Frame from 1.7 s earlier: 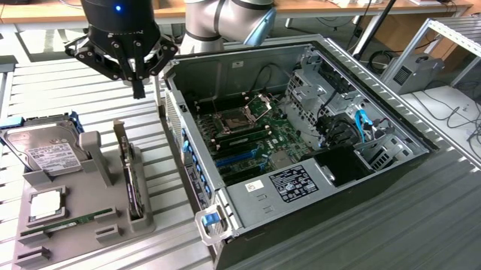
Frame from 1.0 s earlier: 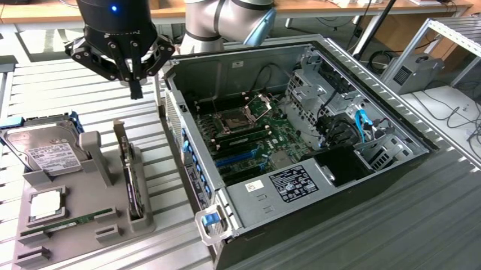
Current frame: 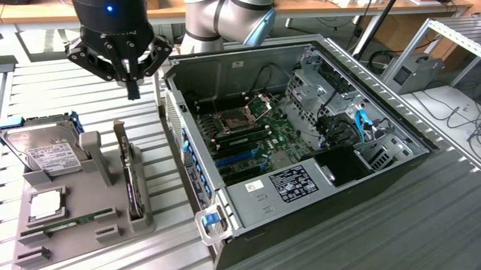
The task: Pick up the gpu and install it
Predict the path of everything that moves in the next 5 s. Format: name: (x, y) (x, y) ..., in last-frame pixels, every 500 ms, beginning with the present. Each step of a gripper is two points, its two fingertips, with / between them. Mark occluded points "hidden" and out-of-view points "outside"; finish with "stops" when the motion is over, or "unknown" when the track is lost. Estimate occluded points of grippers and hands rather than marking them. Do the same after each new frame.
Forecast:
gripper: (135, 95)/(135, 95) (133, 96)/(133, 96) (132, 96)/(131, 96) (130, 96)/(130, 96) (128, 97)/(128, 97) (127, 97)/(126, 97) (125, 97)/(125, 97) (123, 97)/(123, 98) (122, 98)/(122, 98) stops

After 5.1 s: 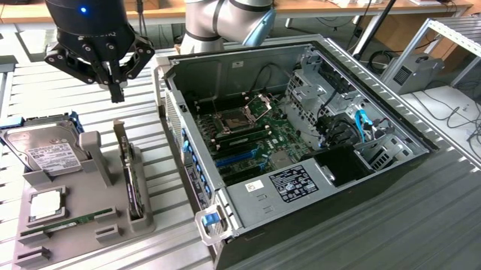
gripper: (119, 98)/(118, 98) (117, 99)/(116, 99) (115, 99)/(115, 99) (113, 99)/(112, 100) (111, 100)/(110, 100) (109, 100)/(109, 100) (108, 100)/(108, 100) (106, 101)/(106, 101) (105, 101)/(104, 101) stops

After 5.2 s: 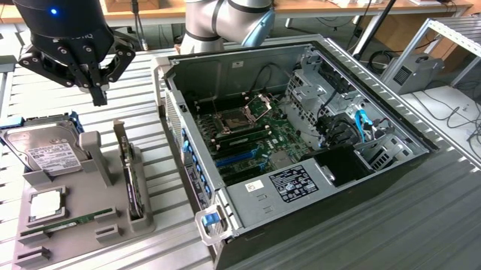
gripper: (101, 102)/(101, 102) (101, 102)/(101, 102) (102, 103)/(101, 103) (102, 105)/(102, 105) (102, 106)/(102, 106) (103, 107)/(102, 107) (103, 108)/(102, 108) (103, 110)/(103, 110) (104, 117)/(104, 117) (105, 119)/(104, 120) (106, 124)/(105, 124)

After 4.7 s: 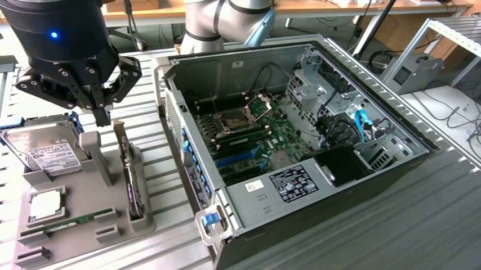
gripper: (105, 121)/(104, 121) (106, 125)/(105, 125) (106, 126)/(105, 126) (106, 126)/(106, 127) (106, 127)/(106, 127) (106, 128)/(106, 128) stops

